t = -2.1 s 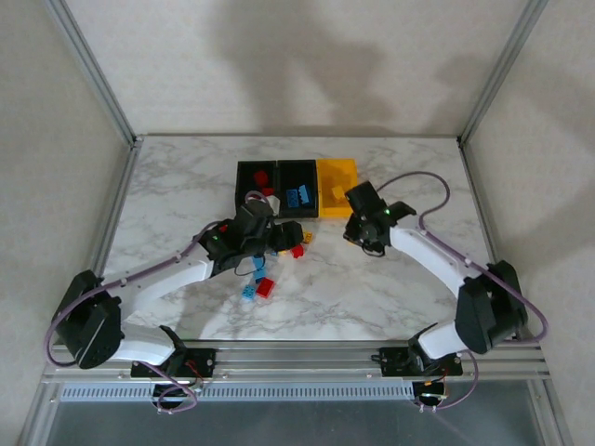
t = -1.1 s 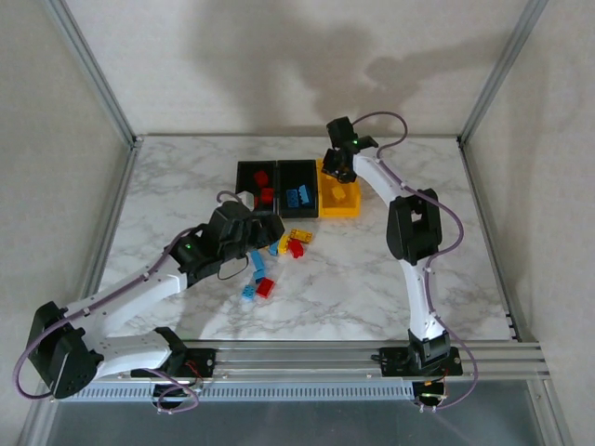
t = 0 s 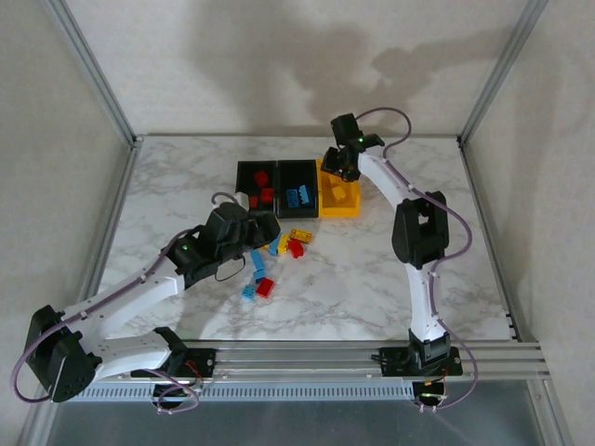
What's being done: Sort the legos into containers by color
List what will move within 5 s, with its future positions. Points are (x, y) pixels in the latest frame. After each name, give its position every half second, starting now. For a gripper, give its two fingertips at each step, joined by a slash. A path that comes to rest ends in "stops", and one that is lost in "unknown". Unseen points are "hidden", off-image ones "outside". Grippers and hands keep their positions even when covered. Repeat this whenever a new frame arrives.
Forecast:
robot's left gripper: (255, 230)/(274, 223) (247, 241)/(265, 232) (216, 243)/(235, 230) (218, 239)/(237, 226) (222, 236)/(232, 230) (216, 234)/(225, 230) (232, 207)/(240, 203) (247, 185)/(256, 183) (251, 189)/(259, 187) (248, 191)/(262, 187) (251, 184)/(268, 180)
robot's right gripper: (328, 168)/(342, 173) (325, 205)/(341, 207) (309, 243)/(327, 240) (304, 250)/(320, 246) (306, 250)/(322, 247) (303, 250)/(318, 247) (295, 254)/(310, 250) (292, 257)/(307, 252) (296, 258)/(311, 253) (298, 258)/(313, 254) (303, 257)/(320, 254)

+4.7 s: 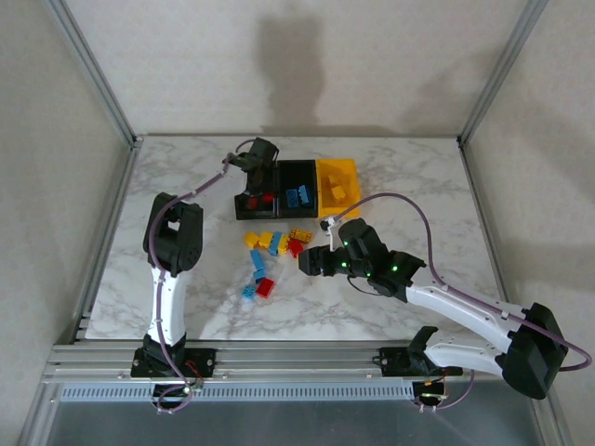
robot's left gripper: (249, 191)/(263, 187) (250, 195)/(267, 190) (242, 242)/(260, 237) (247, 259)/(262, 254) (252, 258)/(258, 257) (256, 237)/(262, 236) (277, 205)/(282, 204) (297, 182)/(302, 181) (296, 177)/(301, 176) (290, 180)/(302, 178) (286, 176)/(301, 173)
robot's right gripper: (298, 258)/(314, 254) (304, 256)/(321, 253) (303, 257)/(319, 254) (302, 258)/(318, 255) (302, 258)/(318, 255) (303, 256)/(319, 253) (316, 240)/(332, 240) (325, 227)/(341, 229) (331, 226)/(348, 229) stops

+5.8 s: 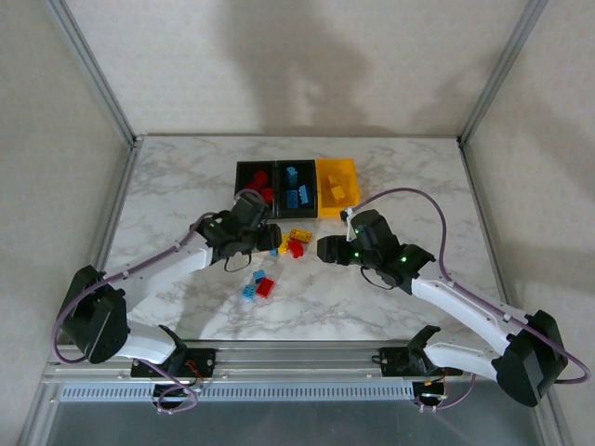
small blue brick: (259, 275) (259, 275) hidden hidden hidden hidden hidden hidden hidden hidden (298, 183)
robot's left gripper: (260, 239)/(276, 236) (253, 262)/(274, 260) (251, 273)/(270, 268) (257, 268)/(267, 266) (275, 235)/(284, 233) (286, 197)/(295, 195) (298, 179)/(306, 177) (295, 176)/(307, 174) (296, 178)/(311, 174) (275, 200)/(293, 197) (245, 247)/(264, 244)
robot's right gripper: (320, 246)/(337, 245) (321, 251)/(338, 250) (322, 253)/(338, 251) (321, 252)/(338, 251) (321, 251)/(337, 249) (323, 242)/(339, 242) (324, 236)/(341, 236) (331, 235)/(348, 235) (331, 235)/(348, 236) (326, 240)/(344, 240) (316, 248)/(334, 247)

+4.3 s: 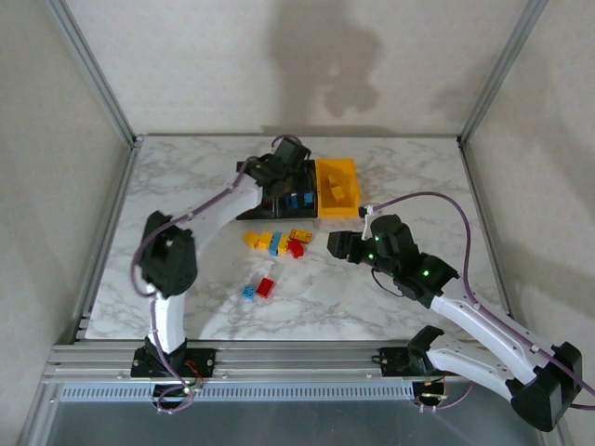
red rectangular brick: (265, 287) (265, 287) (265, 287) (266, 288) (267, 289) (276, 259) (262, 199) (265, 196) (264, 201) stops
robot's left gripper: (292, 185)/(309, 182) (254, 230)/(272, 228) (247, 271)/(267, 269) (255, 280)/(274, 282) (265, 283)/(274, 285) (274, 253)/(283, 254) (258, 194)/(267, 192) (255, 192)/(263, 191) (249, 190)/(265, 188) (242, 188)/(259, 185) (222, 238)/(239, 232)
robot's right gripper: (330, 237)/(348, 237) (319, 247)/(337, 246) (315, 247)/(333, 246) (319, 255)/(336, 253) (320, 256)/(337, 254) (320, 259)/(336, 257) (311, 247)/(328, 245) (312, 244)/(329, 243) (314, 244)/(330, 243) (315, 243)/(332, 242) (303, 247)/(320, 246)

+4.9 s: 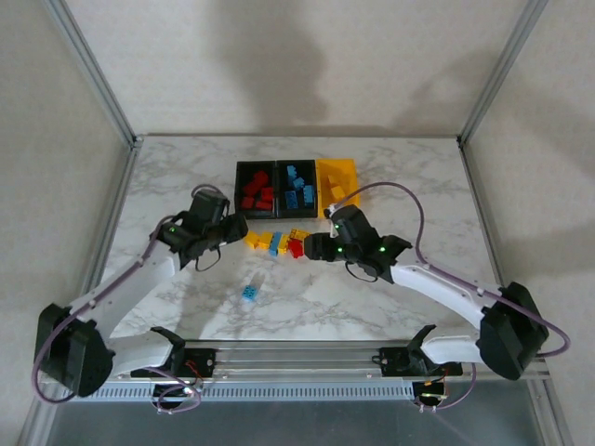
red stepped brick: (296, 248) hidden hidden hidden hidden (248, 198) stops
robot's left gripper: (224, 230)/(241, 224) (221, 257)/(237, 249) (222, 257)/(238, 249) (222, 256)/(237, 247) (214, 252)/(229, 242) (212, 254)/(226, 244) (212, 254)/(226, 244) (212, 260)/(228, 249) (233, 284)/(252, 278) (239, 292)/(260, 291) (251, 288)/(256, 288)
robot's right gripper: (307, 245)/(324, 244) (295, 252)/(312, 249) (291, 250)/(304, 248) (292, 241)/(301, 239) (254, 202)/(262, 200) (245, 193)/(256, 191) (246, 192)/(260, 189) (268, 217)/(284, 212) (307, 261)/(323, 254) (322, 276)/(338, 271) (322, 277)/(338, 272)

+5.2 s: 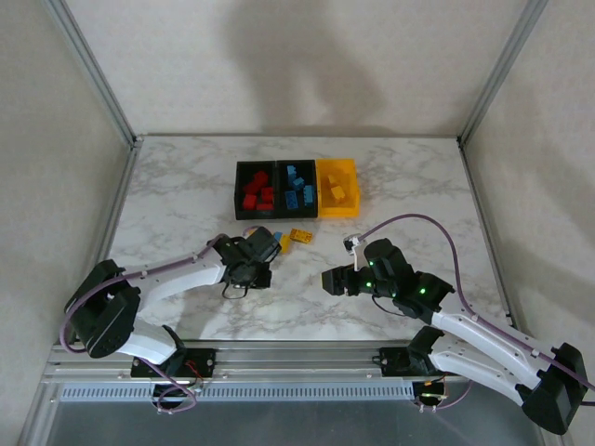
flat yellow brick: (301, 236) (301, 236) (301, 236) (301, 236) (301, 236) (301, 236) (301, 236) (301, 236) (301, 236) (299, 236) (309, 220)
robot's left gripper: (257, 280)/(262, 280) (288, 238)/(293, 237) (298, 191)/(303, 191) (302, 180)/(307, 180) (293, 182)/(307, 181) (286, 173)/(303, 171) (249, 224)/(268, 222) (235, 246)/(254, 242) stops
robot's right gripper: (322, 277)/(338, 272) (332, 263)/(350, 261) (342, 250)/(361, 252) (344, 250)/(362, 253) (346, 252)/(365, 255) (341, 253)/(361, 256) (320, 242)/(344, 238) (300, 249)/(320, 236) (296, 241)/(313, 226) (297, 240)/(306, 231) (300, 238)/(306, 233)

